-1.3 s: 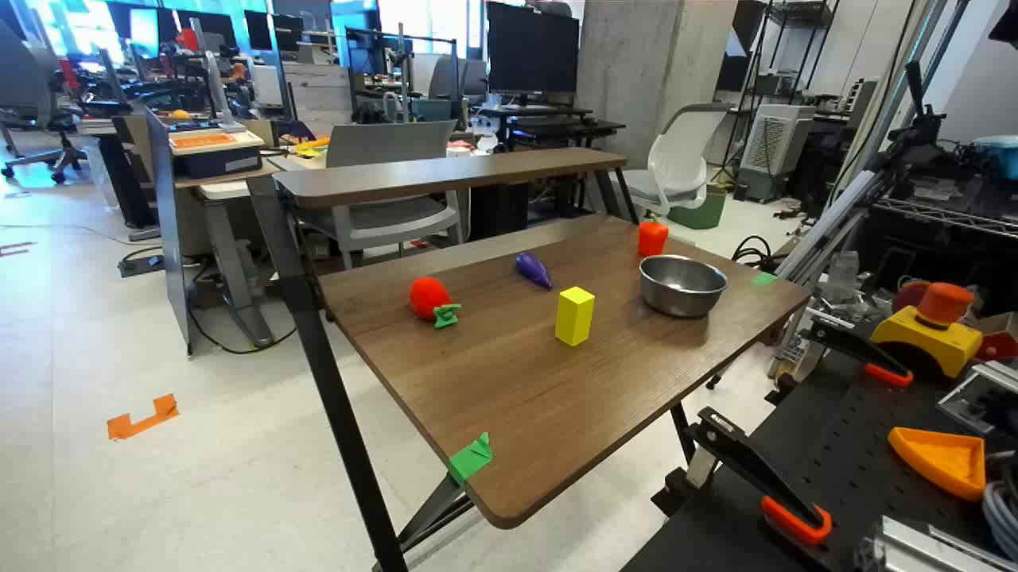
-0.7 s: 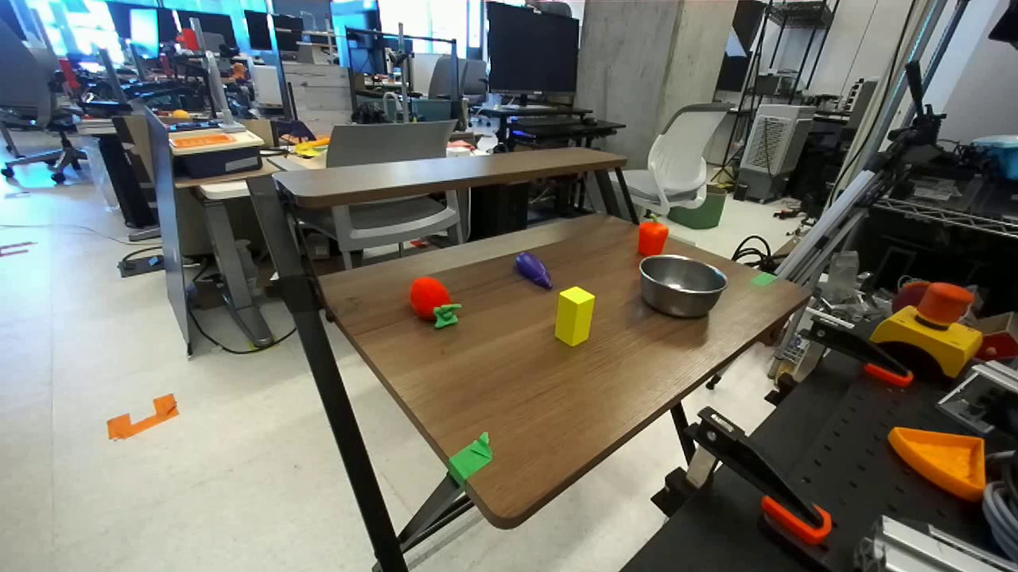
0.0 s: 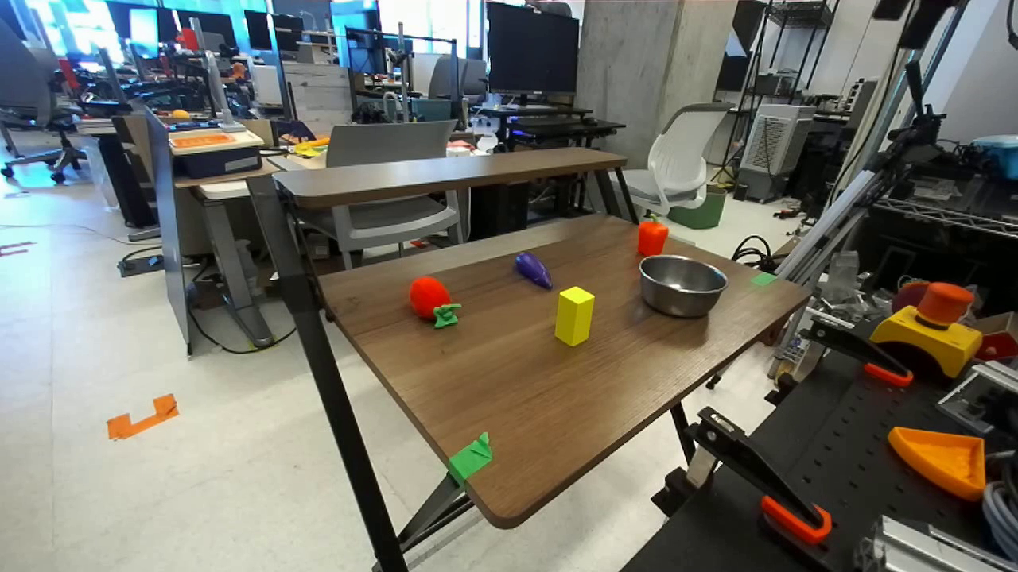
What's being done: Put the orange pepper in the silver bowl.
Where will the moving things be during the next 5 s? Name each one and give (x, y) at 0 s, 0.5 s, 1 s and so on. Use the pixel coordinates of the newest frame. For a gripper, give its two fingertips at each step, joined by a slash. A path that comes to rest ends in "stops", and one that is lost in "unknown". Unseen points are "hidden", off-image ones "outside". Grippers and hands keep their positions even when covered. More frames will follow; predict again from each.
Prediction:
orange bell pepper: (652, 238) (652, 238) (652, 238) (652, 238) (652, 238) (652, 238) (652, 234) (649, 206) (671, 225) (684, 245) (684, 263)
gripper: (913, 48)/(891, 22) (794, 71)/(751, 58) (722, 139)/(676, 139) (700, 182)/(655, 190) (685, 205)/(641, 216) (679, 223)/(636, 235) (668, 234)/(645, 241) (667, 199)/(643, 206) (690, 197)/(667, 203) (707, 243)/(683, 251) (702, 253)/(677, 262)

